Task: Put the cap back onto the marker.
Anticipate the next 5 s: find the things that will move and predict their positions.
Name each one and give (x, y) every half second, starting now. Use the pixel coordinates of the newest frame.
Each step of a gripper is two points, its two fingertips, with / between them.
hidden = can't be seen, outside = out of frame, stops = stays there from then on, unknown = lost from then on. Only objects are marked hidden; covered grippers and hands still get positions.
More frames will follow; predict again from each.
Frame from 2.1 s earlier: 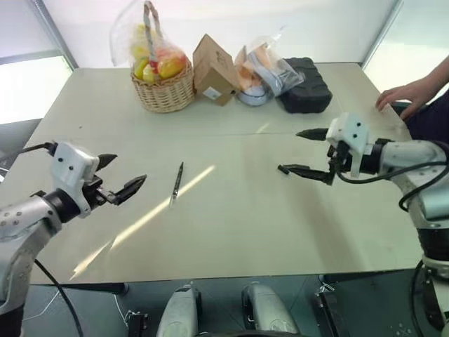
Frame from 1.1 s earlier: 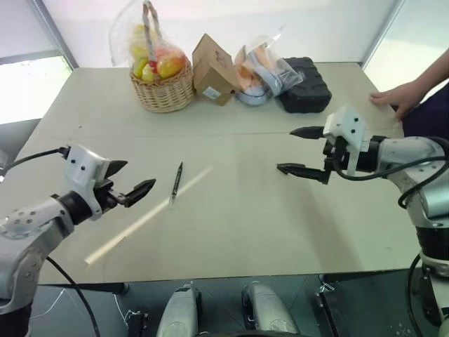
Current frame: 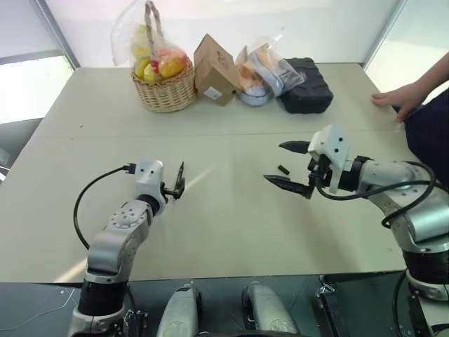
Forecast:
black marker pen: (176, 184) (178, 184) (178, 184) (178, 188) (177, 194) (174, 190) (172, 187) (170, 191) (175, 190) (185, 176) (196, 177)
small black marker cap: (283, 169) (283, 169) (283, 169) (283, 169) (283, 169) (283, 169) (283, 169) (282, 170) (278, 169) (257, 164) (245, 165)
left gripper: (154, 176)/(184, 178) (160, 179)/(189, 181) (167, 180)/(186, 182) (176, 185)/(181, 187) (176, 192)/(181, 195) (174, 188)/(178, 191) (171, 186)/(176, 190) (169, 190)/(174, 194) (174, 188)/(178, 193) (186, 173)/(189, 179) (197, 174)/(199, 180)
right gripper: (279, 145)/(263, 176) (275, 144)/(260, 175) (274, 142)/(259, 174) (277, 143)/(261, 173) (284, 149)/(265, 172) (292, 157)/(273, 174) (292, 162)/(275, 174) (284, 166)/(277, 171) (277, 166)/(274, 170) (255, 161)/(254, 166) (242, 163)/(241, 168)

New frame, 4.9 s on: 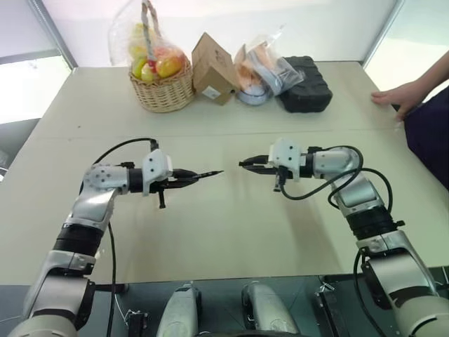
black marker pen: (195, 177) (197, 177) (198, 176) (201, 176) (201, 178) (203, 177) (205, 178) (207, 180) (208, 180) (210, 180) (214, 180)
small black marker cap: (246, 164) (242, 168) (241, 171) (240, 171) (239, 171) (235, 171) (235, 173) (234, 176) (235, 177) (237, 177) (241, 177)
left gripper: (196, 173)/(199, 180) (199, 174)/(200, 180) (200, 173)/(202, 179) (202, 172)/(203, 178) (202, 174)/(203, 180) (203, 173)/(205, 180) (205, 175)/(206, 181) (207, 177)/(208, 183) (208, 177)/(209, 184) (210, 177)/(211, 183) (214, 177)/(215, 184)
right gripper: (243, 161)/(242, 167) (240, 166)/(239, 172) (238, 168)/(238, 175) (237, 168)/(236, 175) (235, 168)/(234, 175) (232, 168)/(232, 175) (232, 170)/(231, 177) (231, 173)/(231, 180) (231, 174)/(231, 181) (232, 174)/(232, 183) (233, 174)/(234, 185)

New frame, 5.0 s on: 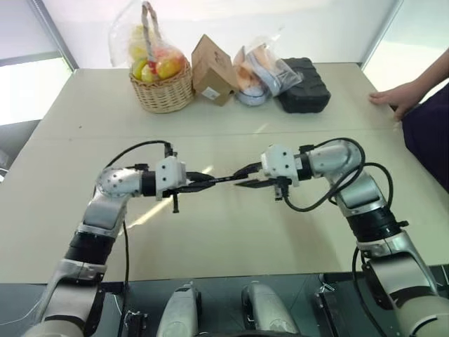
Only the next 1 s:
black marker pen: (214, 180) (201, 177) (154, 191)
small black marker cap: (241, 177) (224, 166) (163, 169)
left gripper: (214, 177)/(215, 184) (201, 174)/(203, 180) (152, 189)/(158, 191)
right gripper: (233, 174)/(234, 185) (239, 154)/(240, 187) (243, 136)/(236, 171)

